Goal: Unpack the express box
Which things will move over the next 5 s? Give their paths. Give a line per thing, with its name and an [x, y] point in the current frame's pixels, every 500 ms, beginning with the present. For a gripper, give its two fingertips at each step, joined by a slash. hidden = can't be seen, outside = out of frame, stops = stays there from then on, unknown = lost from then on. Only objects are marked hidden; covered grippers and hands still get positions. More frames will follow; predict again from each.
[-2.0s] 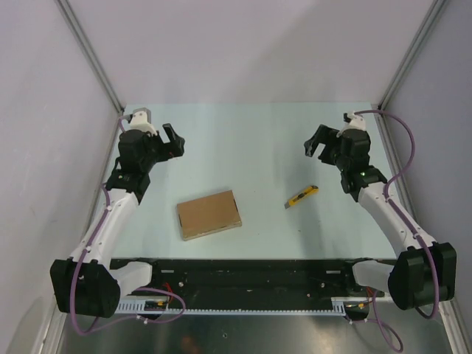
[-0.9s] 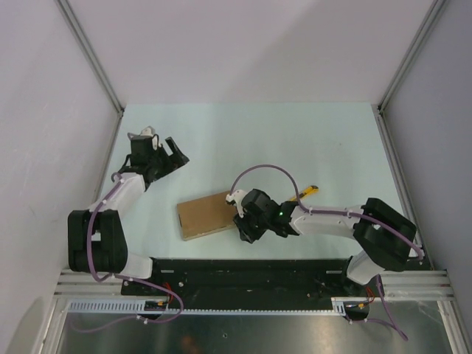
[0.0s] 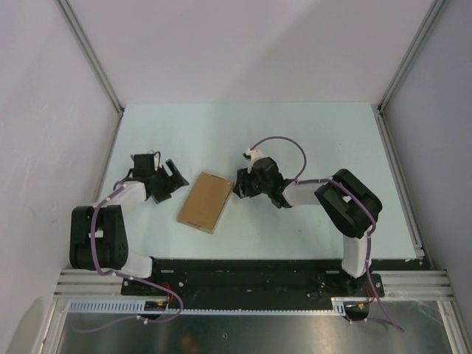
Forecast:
yellow utility knife: hidden hidden [302, 196] [302, 196] [302, 196] [302, 196] [301, 197] [303, 198] [302, 193] [296, 186] [296, 182]
robot's left gripper: [171, 195]/[187, 183] [178, 209]/[194, 196] [184, 206]/[200, 196] [156, 173]/[176, 160] [156, 164]/[176, 153] [173, 168]/[192, 160] [186, 172]/[205, 166] [205, 175]/[224, 174] [232, 178]/[251, 180] [267, 181]/[285, 185] [282, 188]/[289, 189]
robot's right gripper: [233, 190]/[243, 187] [223, 186]/[233, 183] [234, 175]/[249, 174] [275, 161]/[299, 166] [302, 183]/[323, 194] [306, 186]/[320, 198] [308, 189]/[317, 199] [312, 193]/[315, 197] [310, 184]/[313, 189] [301, 178]/[305, 183] [300, 175]/[304, 180]

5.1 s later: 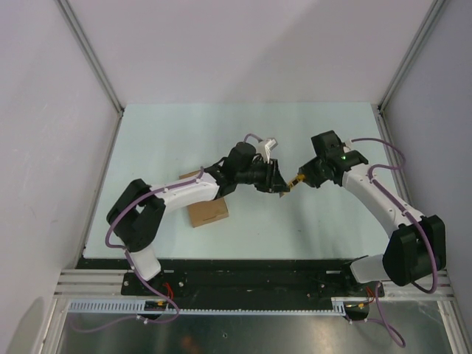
yellow utility knife: [296, 181] [299, 181] [298, 162] [293, 142] [293, 144] [293, 145] [292, 147] [292, 149] [296, 150] [287, 162] [280, 172]
robot's left gripper: [286, 188]/[290, 189] [291, 188]/[291, 188] [286, 169]/[286, 169] [282, 149]/[282, 149] [280, 152]/[280, 152] [280, 153]/[280, 153] [281, 154]/[281, 154] [281, 154]/[282, 155] [235, 128]/[244, 127] [170, 176]/[189, 163] [185, 198]/[203, 187]
robot's right gripper: [301, 174]/[304, 179] [301, 165]/[312, 182] [309, 153]/[325, 172] [303, 137]/[313, 145] [295, 143]/[296, 142] [292, 143]/[292, 144] [290, 144]/[290, 145] [288, 146]/[288, 146] [291, 147]/[292, 148] [278, 163]/[280, 163] [275, 172]/[276, 173]

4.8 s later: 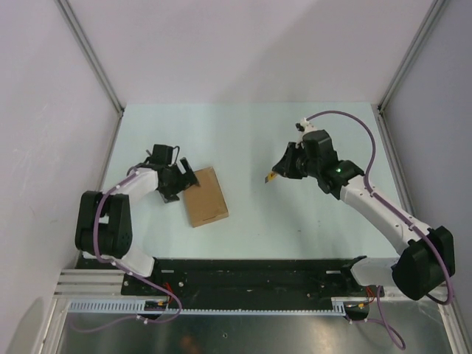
brown cardboard box: [204, 197] [219, 195] [229, 192] [228, 194] [232, 192] stops
yellow utility knife: [282, 170] [278, 175] [276, 178] [276, 178] [275, 178] [270, 174] [265, 167] [261, 164] stops
robot's left gripper: [180, 197]/[199, 185] [203, 200]/[221, 191] [211, 179]/[230, 172] [213, 182]/[232, 176] [212, 201]/[230, 195] [212, 195]/[231, 191] [233, 163]/[241, 162] [237, 168]/[244, 167] [235, 169]/[244, 168] [232, 169]/[240, 169] [233, 170]/[237, 170]
robot's right gripper: [276, 169]/[277, 169] [273, 175]/[275, 175] [272, 179]/[273, 179] [272, 177]/[273, 177] [270, 179]/[272, 179] [267, 176]/[268, 176] [260, 166]/[262, 166] [257, 163]/[258, 163] stops

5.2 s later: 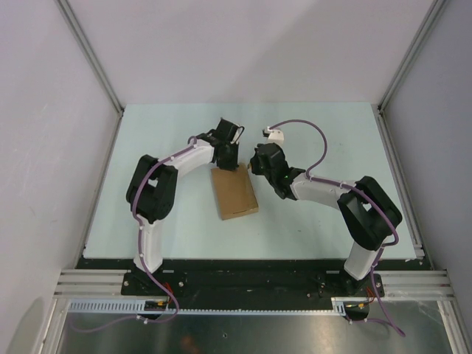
robot's left gripper: [233, 170]/[235, 170] [233, 170]/[235, 170] [233, 170]/[235, 170] [237, 171]/[238, 171] [243, 174]/[244, 174] [243, 173]/[246, 172] [244, 166]/[248, 165] [245, 166]/[246, 165] stops
robot's right gripper: [254, 160]/[255, 160] [253, 159]/[255, 159] [251, 162]/[253, 162] [252, 168]/[253, 168] [257, 174]/[259, 174] [258, 166]/[260, 166] [252, 160]/[254, 159] [251, 162]/[253, 161] [250, 164]/[252, 164] [254, 168]/[255, 168] [257, 173]/[259, 173]

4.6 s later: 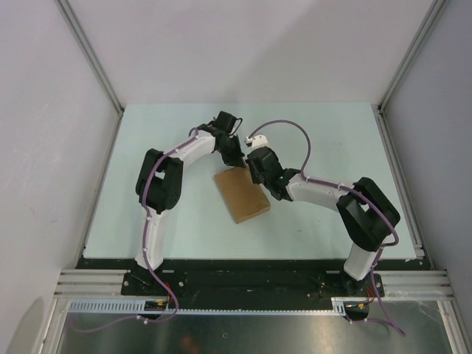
robot's left gripper: [244, 166]/[244, 166] [244, 166]/[244, 166] [245, 166]/[245, 166] [245, 167]/[245, 167] [245, 167]/[245, 167] [245, 167]/[245, 167] [245, 167]/[245, 167] [246, 168]/[246, 168] [247, 168]/[247, 168] [247, 167]/[247, 167] [231, 151]/[237, 149]
robot's right gripper: [254, 171]/[256, 170] [258, 175]/[260, 174] [259, 178]/[260, 178] [260, 181]/[261, 181] [262, 186]/[264, 186] [265, 194]/[267, 193] [268, 198]/[270, 198] [270, 201]/[272, 201] [269, 199]/[271, 198] [268, 172]/[269, 171] [262, 185]/[263, 185]

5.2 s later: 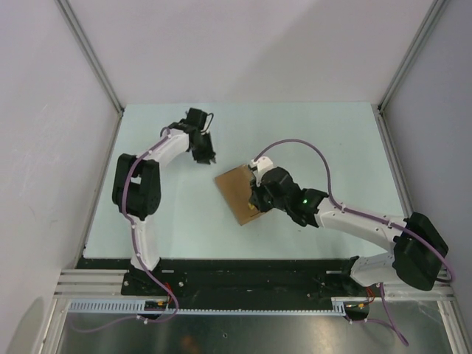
brown cardboard box: [244, 195] [245, 195] [251, 198] [252, 182] [248, 173] [249, 176] [247, 179] stops
yellow utility knife: [258, 199] [248, 217] hidden hidden hidden hidden hidden hidden [238, 174] hidden hidden
robot's left gripper: [212, 163]/[216, 162] [215, 175]/[220, 174] [220, 185]/[224, 183] [222, 188]/[227, 187] [213, 165]/[226, 161] [228, 169]/[232, 167] [222, 187]/[229, 185] [221, 172]/[233, 169] [218, 179]/[229, 177] stops
robot's right gripper: [251, 200]/[253, 199] [239, 224]/[240, 223] [248, 209]/[250, 208] [273, 188]/[275, 188] [276, 165]/[278, 165] [272, 160]/[274, 160] [271, 152]/[273, 151] [253, 149]/[254, 149] [232, 173]/[234, 172] [232, 179]/[233, 178] [232, 180]/[233, 179]

